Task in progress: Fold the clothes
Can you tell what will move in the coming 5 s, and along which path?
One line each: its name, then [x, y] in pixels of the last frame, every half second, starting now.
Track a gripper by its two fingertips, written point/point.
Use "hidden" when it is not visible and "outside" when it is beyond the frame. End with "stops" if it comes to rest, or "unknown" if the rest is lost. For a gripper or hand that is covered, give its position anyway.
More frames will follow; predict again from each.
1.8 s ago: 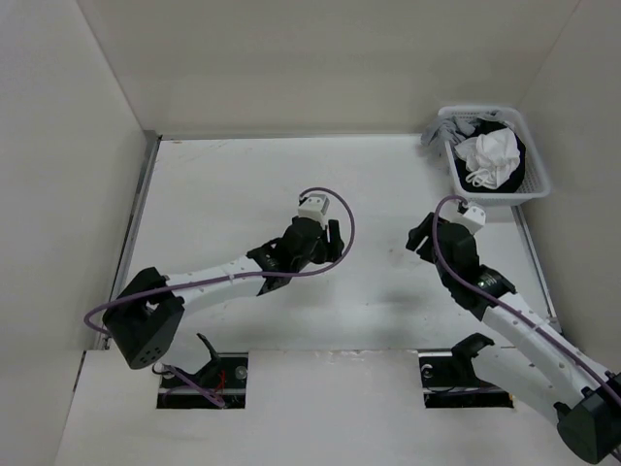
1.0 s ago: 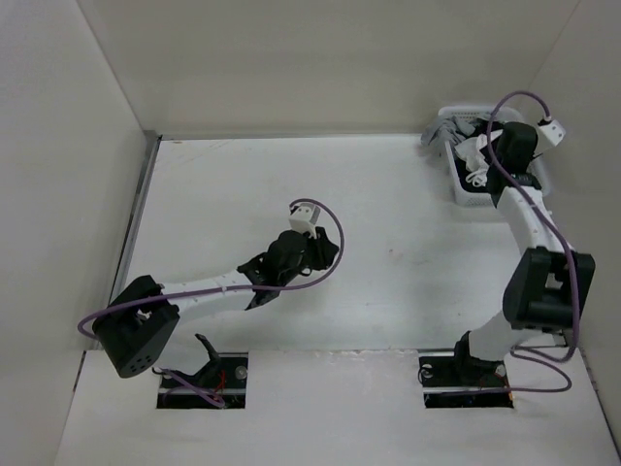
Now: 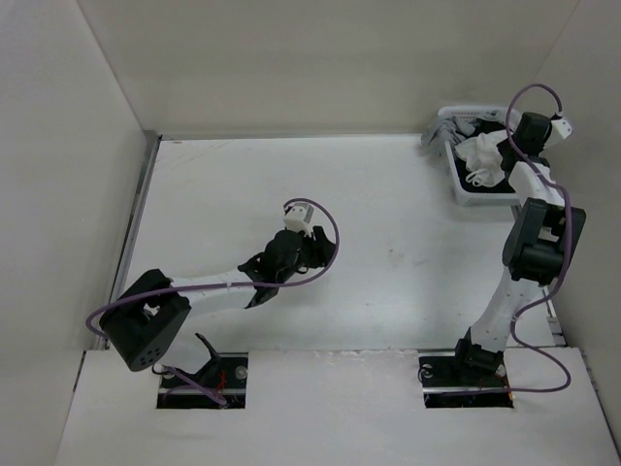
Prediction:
white tank top: [487, 157] [417, 205] [361, 243] [362, 243] [363, 243] [363, 243] [363, 243] [362, 243] [354, 253] [346, 261] [343, 262]
robot's left gripper: [322, 243]/[336, 245] [299, 226]/[313, 225] [254, 232]/[269, 227] [294, 259]/[308, 258] [333, 248]/[338, 246] [341, 261]/[348, 257] [338, 262]/[345, 256] [335, 259]/[338, 255] [320, 253]/[322, 251] [289, 260]/[291, 258] [280, 256]/[281, 254]
robot's right gripper: [509, 146]/[509, 146] [445, 86]/[445, 86] [379, 254]/[394, 258] [397, 251]/[408, 255] [400, 208]/[407, 212] [395, 214]/[402, 218] [394, 211]/[404, 216] [393, 210]/[403, 216] [408, 199]/[419, 207] [385, 197]/[394, 203] [377, 203]/[387, 210]

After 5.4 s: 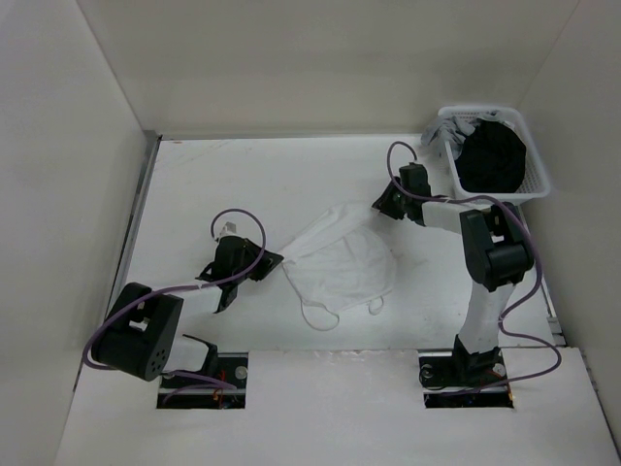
white tank top: [342, 262] [339, 262] [338, 220] [329, 213] [307, 190] [312, 161] [310, 240] [305, 239] [303, 225] [302, 219] [302, 219]
robot's left gripper: [280, 258]/[281, 256] [277, 240]/[278, 238] [241, 175]/[242, 174] [242, 162]/[244, 160] [226, 111]/[227, 109] [242, 191]/[243, 189] [250, 269]/[252, 268] [237, 230]/[238, 228] [243, 192]/[245, 187] [238, 233]/[243, 226] [243, 246]/[246, 242]
robot's right gripper: [374, 206]/[378, 209] [381, 206]/[381, 206] [434, 162]/[434, 162] [396, 144]/[396, 144] [378, 97]/[378, 97] [380, 176]/[380, 176] [369, 286]/[369, 286] [374, 230]/[374, 230] [358, 184]/[359, 184] [368, 212]/[368, 212] [364, 239]/[371, 243]

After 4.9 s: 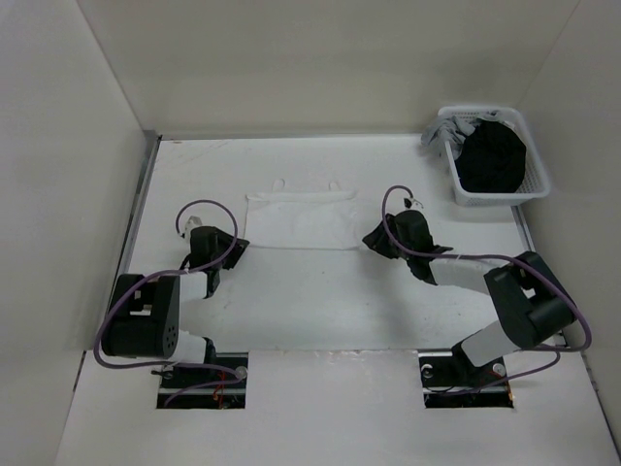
white tank top: [302, 219] [302, 219] [302, 219] [302, 223] [306, 250] [309, 289] [314, 249] [318, 248] stops
robot's left gripper: [243, 248]/[247, 242] [244, 244]/[245, 242] [244, 243]/[246, 241] [245, 243]/[246, 241] [238, 219]/[239, 218] [242, 248]/[243, 247] [251, 217]/[252, 216] [258, 212]/[259, 211] [253, 249]/[254, 248] [253, 270]/[257, 266] [286, 251]/[290, 247]
robot's right gripper: [364, 239]/[370, 241] [357, 243]/[365, 247] [356, 244]/[360, 246] [359, 244]/[359, 244] [379, 249]/[379, 249] [378, 258]/[378, 258] [374, 207]/[374, 207] [378, 213]/[378, 213] [382, 238]/[382, 238] [377, 257]/[383, 260] [354, 235]/[354, 235]

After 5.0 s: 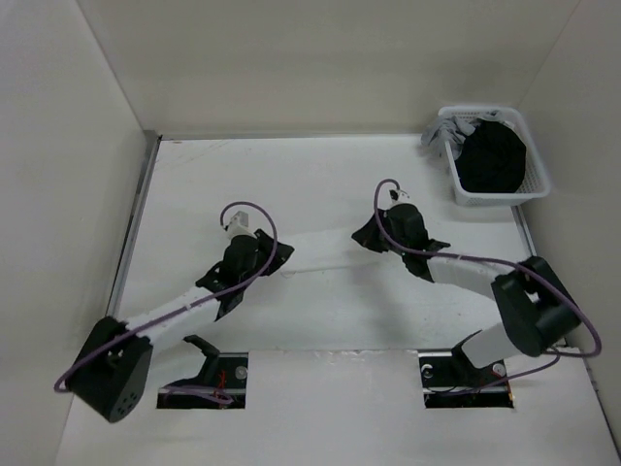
white tank top: [320, 249] [309, 253] [308, 256] [315, 258] [321, 260] [314, 257] [307, 253] stops
robot's left gripper: [286, 251]/[290, 247] [271, 258]/[274, 254] [263, 252]/[268, 246] [272, 253]/[278, 248] [281, 254]/[287, 250] [267, 247]/[273, 242] [260, 247]/[266, 241] [285, 247]/[289, 244] [274, 244]/[280, 240] [268, 246]/[274, 241] [255, 246]/[264, 240]
robot's right gripper: [354, 235]/[354, 235] [361, 241]/[361, 241] [358, 247]/[367, 253] [354, 260]/[355, 260] [373, 258]/[373, 258] [325, 221]/[325, 221] [281, 236]/[293, 237] [313, 253]/[313, 253] [313, 276]/[313, 276] [302, 265]/[302, 265] [293, 265]/[304, 265]

